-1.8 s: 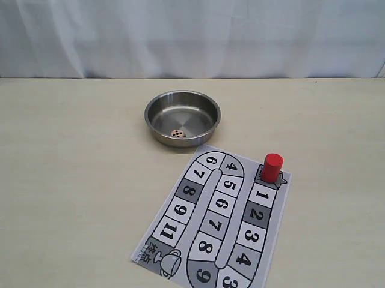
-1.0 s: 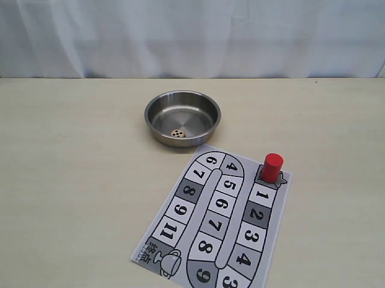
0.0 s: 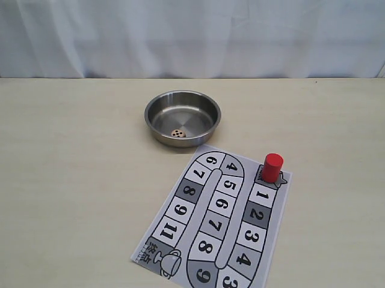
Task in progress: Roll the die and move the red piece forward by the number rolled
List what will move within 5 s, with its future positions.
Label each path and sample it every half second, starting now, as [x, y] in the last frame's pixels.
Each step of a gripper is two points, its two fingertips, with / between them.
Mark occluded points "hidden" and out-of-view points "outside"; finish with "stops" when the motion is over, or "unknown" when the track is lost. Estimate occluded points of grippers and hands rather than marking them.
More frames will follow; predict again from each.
wooden die: [178, 136] [178, 136] [178, 136] [178, 136] [178, 136] [178, 136] [178, 136] [179, 136] [178, 133] [190, 115] [212, 88]
robot's right gripper: outside outside [327, 68]/[330, 68] [237, 80]/[240, 79] [172, 98]/[194, 92] [163, 117]/[186, 116] [167, 129]/[190, 131] [168, 134]/[190, 135] [169, 131]/[187, 133] [173, 109]/[192, 109] [200, 85]/[221, 82]

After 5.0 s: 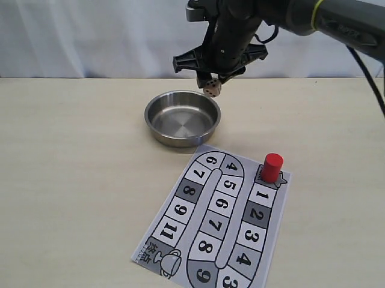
wooden die: [212, 88] [288, 120] [359, 143] [354, 133] [311, 135] [261, 144] [241, 148] [237, 150] stops
robot's right gripper: [200, 85]/[221, 82] [257, 123]/[280, 121] [349, 135]/[374, 137] [343, 126]/[364, 124] [301, 125]/[324, 129] [293, 111]/[323, 117] [293, 112]/[323, 117] [273, 106]/[274, 106] [246, 123]/[248, 122] [254, 137]/[255, 136] [252, 148]/[253, 147]

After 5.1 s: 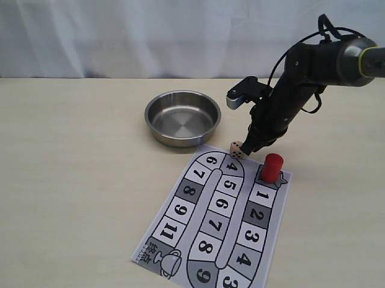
red cylindrical game piece: [272, 168] [272, 168] [272, 168] [272, 168] [272, 168] [272, 168] [268, 170] [264, 173] [262, 175] [265, 187] [264, 182]
robot's right gripper: [252, 149]/[253, 148] [252, 149]/[253, 148] [255, 129]/[257, 128] [271, 130]/[277, 127] [258, 159]/[284, 148] [258, 169]/[282, 160] [262, 173]/[278, 167] [265, 163]/[282, 157] [250, 179]/[267, 172] [255, 192]/[273, 186] [257, 181]/[275, 174]

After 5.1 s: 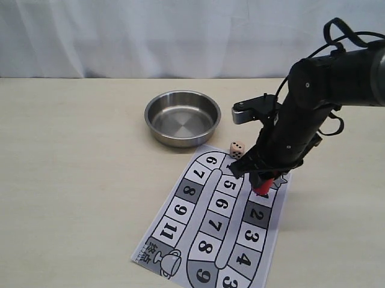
red cylindrical game piece: [263, 181] [257, 201] [256, 206] [255, 215] [254, 224] [253, 231] hidden hidden [253, 230] stops
robot's right gripper: [252, 184]/[270, 177] [245, 205]/[264, 197] [245, 210]/[263, 202] [253, 205]/[273, 196] [239, 222]/[258, 211] [243, 242]/[260, 229] [242, 248]/[262, 234] [232, 228]/[254, 214] [235, 196]/[250, 188] [301, 181]/[304, 181] [345, 190]/[347, 190]

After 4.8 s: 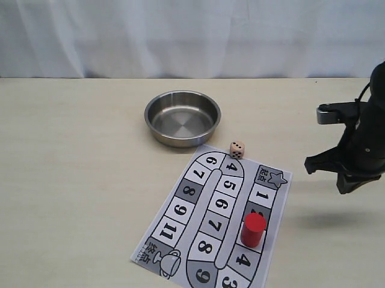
robot's right gripper: [341, 189]/[344, 189] [336, 183]/[339, 182] [340, 165]/[342, 164] outside outside outside outside outside outside outside outside

